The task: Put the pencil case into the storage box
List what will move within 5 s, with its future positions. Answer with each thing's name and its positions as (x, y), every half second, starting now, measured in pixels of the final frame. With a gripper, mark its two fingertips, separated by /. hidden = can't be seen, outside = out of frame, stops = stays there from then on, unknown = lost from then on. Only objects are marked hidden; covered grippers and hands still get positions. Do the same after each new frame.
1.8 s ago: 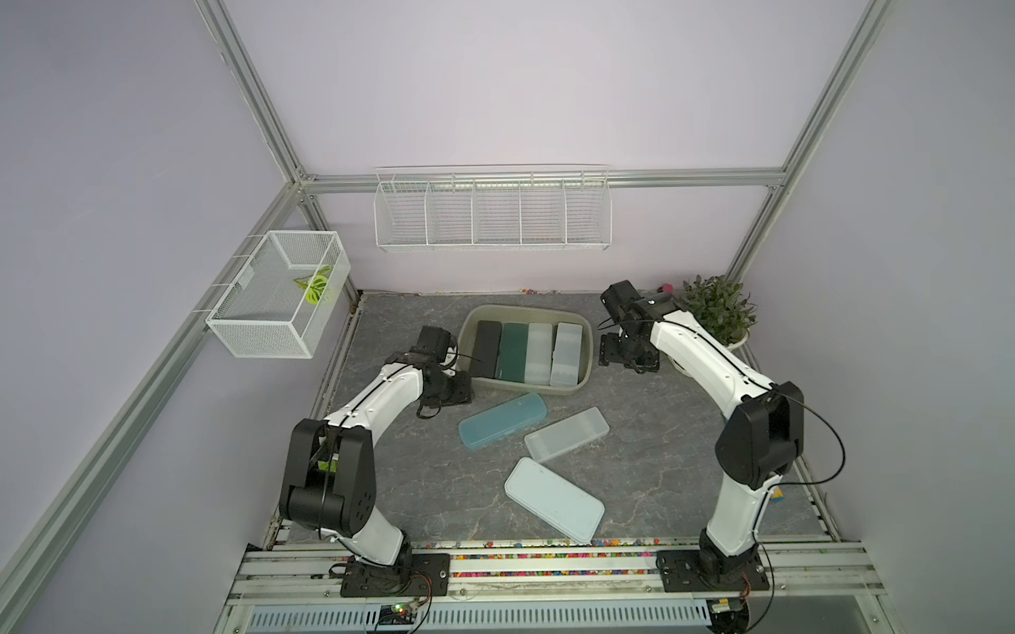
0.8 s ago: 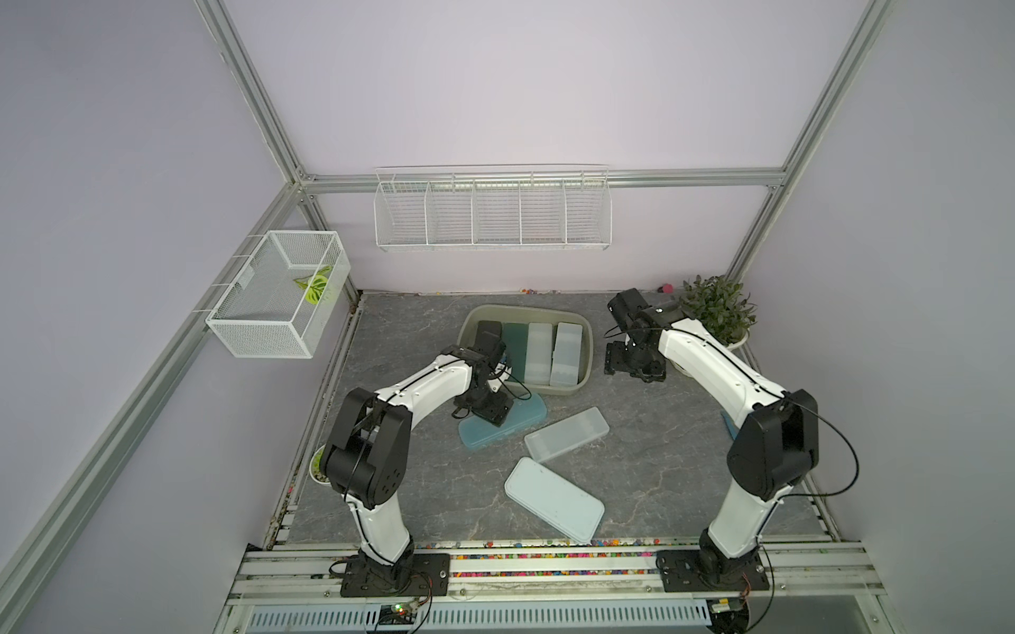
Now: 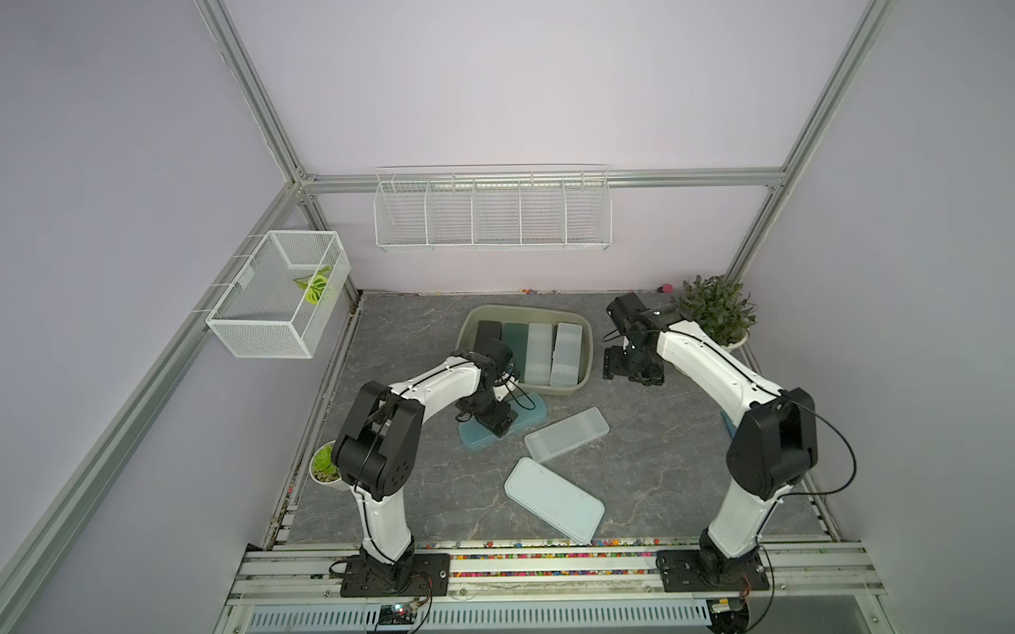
teal blue pencil case: (503, 420) (503, 420) (503, 420) (504, 423) (507, 432) (494, 443) (494, 419) (492, 355) (487, 334) (483, 340) (482, 342)
left gripper: (477, 417)/(503, 434) (482, 420)/(504, 437) (484, 423)/(503, 442) (487, 426)/(504, 444) (489, 433)/(508, 449) (477, 441)/(500, 456) (479, 419)/(502, 434) (475, 363)/(502, 371) (472, 341)/(499, 347) stops

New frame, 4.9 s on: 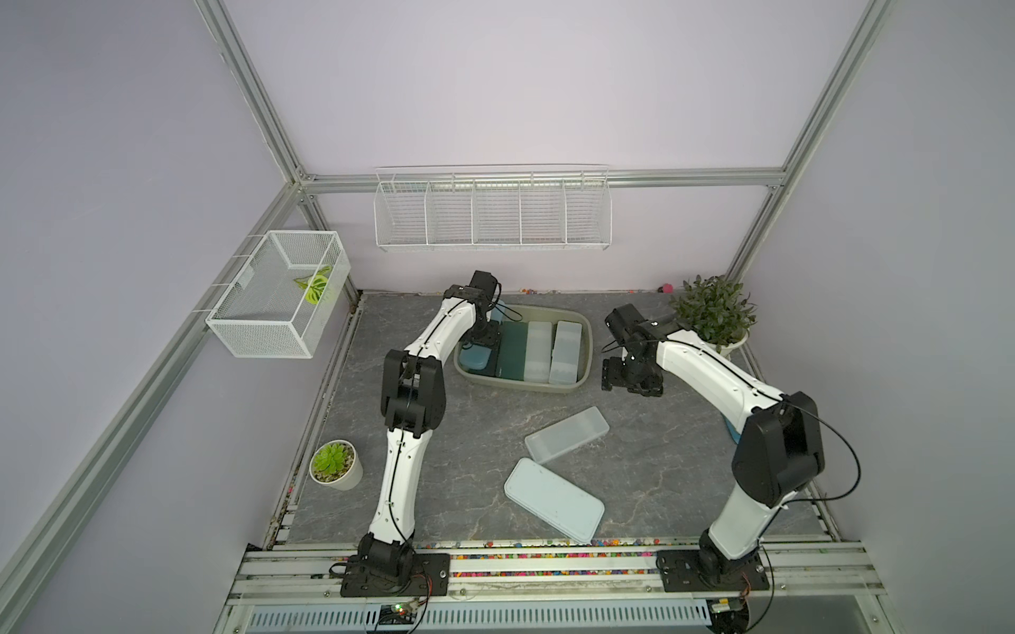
translucent white pencil case: (566, 434) (566, 434) (566, 434) (566, 434) (566, 434) (566, 434) (566, 434) (581, 438) (604, 395) (553, 348) (525, 344)
left gripper: (469, 342)/(496, 347) (468, 346)/(495, 351) (466, 350)/(493, 355) (459, 339)/(493, 344) (447, 336)/(484, 338) (428, 350)/(465, 351) (415, 362)/(453, 363) (414, 365)/(452, 366) (414, 366)/(452, 367) (415, 367)/(453, 369) (412, 374)/(450, 375)
right gripper: (604, 388)/(645, 395) (602, 393)/(643, 399) (600, 398)/(641, 404) (592, 396)/(633, 410) (584, 405)/(623, 434) (570, 411)/(606, 447) (560, 414)/(590, 449) (571, 419)/(599, 449) (593, 379)/(622, 401) (540, 343)/(570, 348) (512, 343)/(541, 343)

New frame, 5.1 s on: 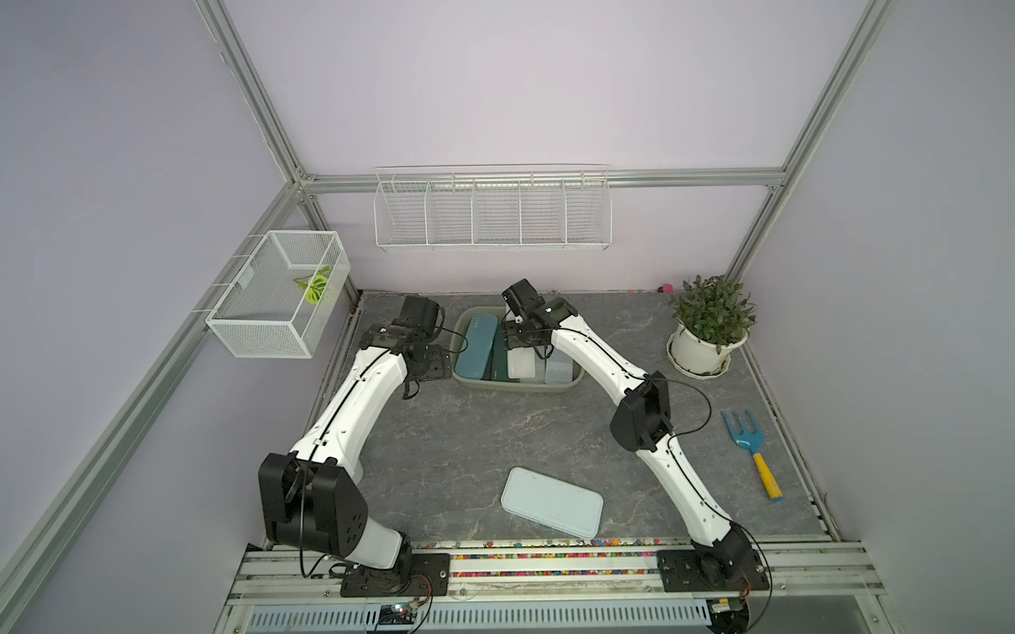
left gripper: (411, 376)/(449, 377) (411, 377)/(450, 378) (413, 376)/(453, 376) (414, 374)/(454, 374) (436, 377)/(473, 384) (468, 417)/(505, 425) (486, 470)/(526, 470) (495, 531)/(539, 517) (505, 514)/(546, 502) (503, 481)/(543, 469) (495, 485)/(534, 475)
right gripper: (509, 346)/(538, 346) (517, 348)/(548, 349) (520, 349)/(552, 350) (517, 347)/(555, 349) (534, 333)/(573, 336) (583, 392)/(622, 398) (590, 430)/(628, 434) (568, 455)/(604, 453) (566, 461)/(600, 458) (563, 469)/(596, 466) (563, 485)/(592, 482)

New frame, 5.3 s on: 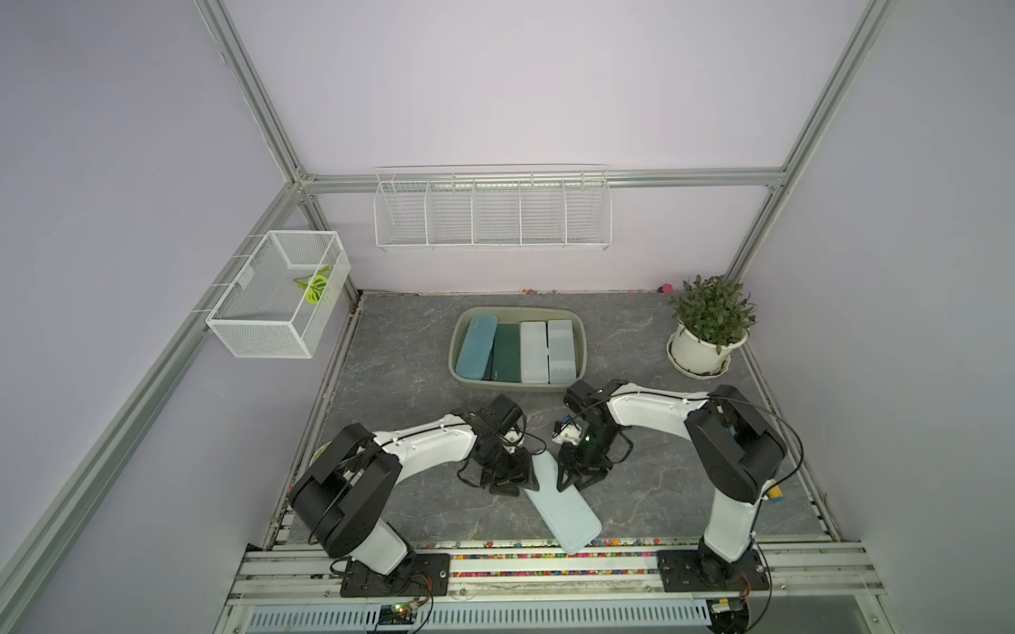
wide pale blue pencil case: (560, 501) (537, 481) (528, 471) (524, 470) (519, 464) (521, 456) (520, 428) (517, 386) (514, 344) (509, 346) (506, 349)
left gripper: (506, 493)/(536, 487) (501, 459)/(529, 454) (489, 468)/(520, 460) (495, 475)/(521, 468) (500, 480)/(520, 472) (502, 469)/(521, 458) (484, 450)/(504, 436) (453, 425)/(475, 410) (422, 401)/(446, 384) stops
right gripper: (560, 488)/(582, 485) (548, 474)/(568, 472) (542, 468)/(566, 469) (534, 463)/(555, 469) (522, 453)/(542, 461) (521, 444)/(541, 451) (519, 416)/(539, 424) (516, 376)/(535, 386) (514, 336)/(531, 347) (505, 340)/(527, 349) (499, 343)/(526, 352)

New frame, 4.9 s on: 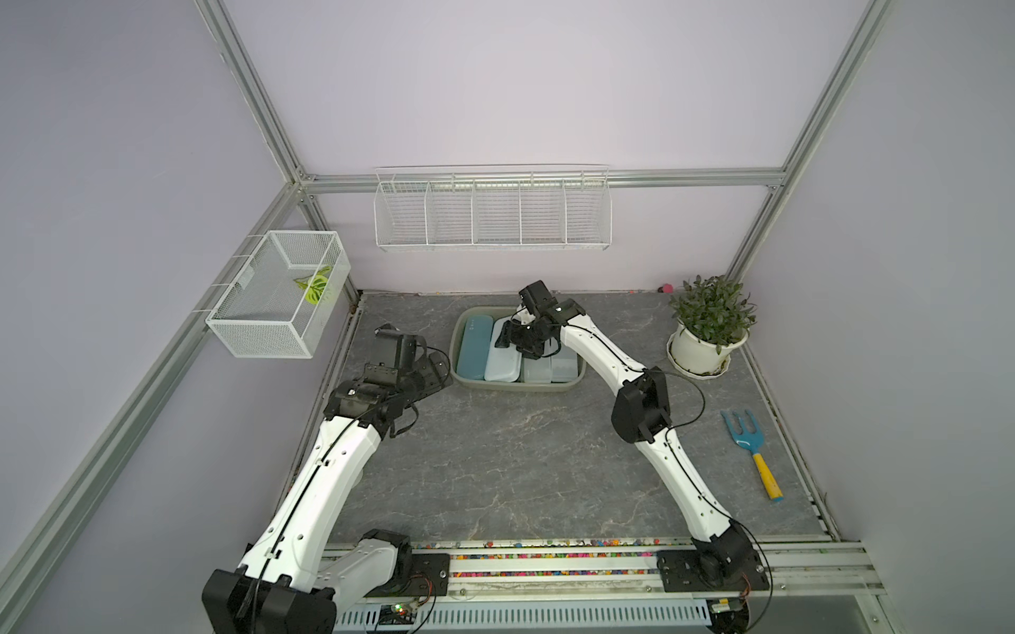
left gripper: (422, 395)/(444, 380) (422, 393)/(444, 380) (424, 393)/(447, 380) (427, 393)/(449, 380) (420, 383)/(444, 373) (397, 371)/(425, 366) (380, 377)/(410, 370) stops
right gripper: (498, 344)/(525, 353) (509, 339)/(535, 346) (521, 341)/(540, 347) (522, 349)/(542, 355) (562, 353)/(584, 359) (633, 367)/(655, 372) (658, 381)/(683, 385) stops

